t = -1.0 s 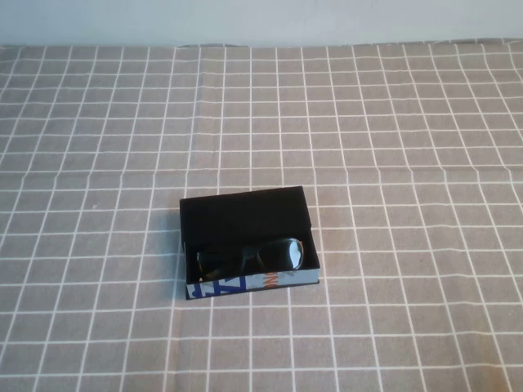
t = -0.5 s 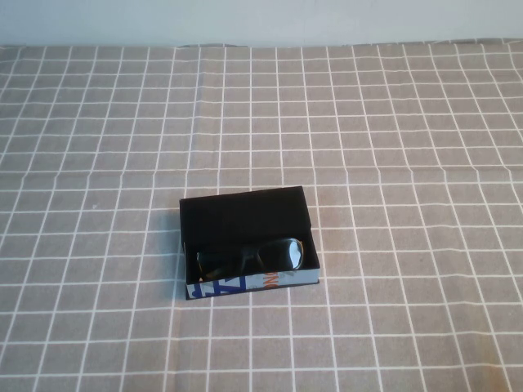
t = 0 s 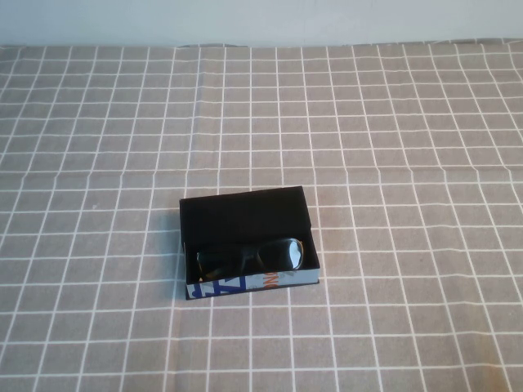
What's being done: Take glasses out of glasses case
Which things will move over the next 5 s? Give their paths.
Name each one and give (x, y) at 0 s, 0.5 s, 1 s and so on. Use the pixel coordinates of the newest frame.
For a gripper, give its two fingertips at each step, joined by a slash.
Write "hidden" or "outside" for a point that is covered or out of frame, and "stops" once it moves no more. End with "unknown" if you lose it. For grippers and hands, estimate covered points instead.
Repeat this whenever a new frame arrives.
black-framed glasses: (250, 258) (250, 258) (250, 258) (250, 258) (251, 260) (253, 268) (253, 268) (253, 265) (255, 252) (247, 177) (376, 217)
robot's right gripper: outside outside outside (516, 264)/(516, 264) (333, 227)/(333, 227) (252, 261)/(252, 235) (250, 274)/(248, 250) (254, 277)/(252, 254) (261, 276)/(260, 269) (244, 193)/(247, 188) (360, 220)/(367, 217)

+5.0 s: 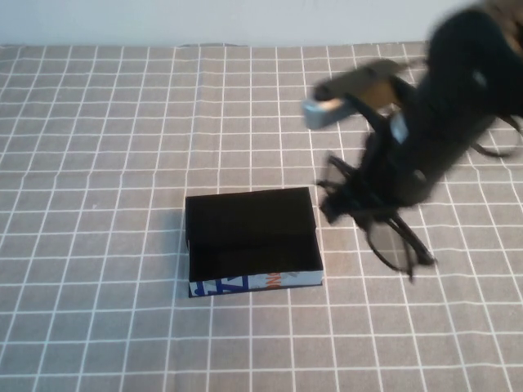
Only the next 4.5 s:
black-framed glasses: (376, 217) (419, 283) (408, 302) (400, 317) stops
robot's right gripper: (360, 220)/(367, 217) (410, 279)/(417, 280) (392, 298)/(398, 299) (389, 306)/(414, 309) (420, 291)/(425, 292) outside outside outside outside outside

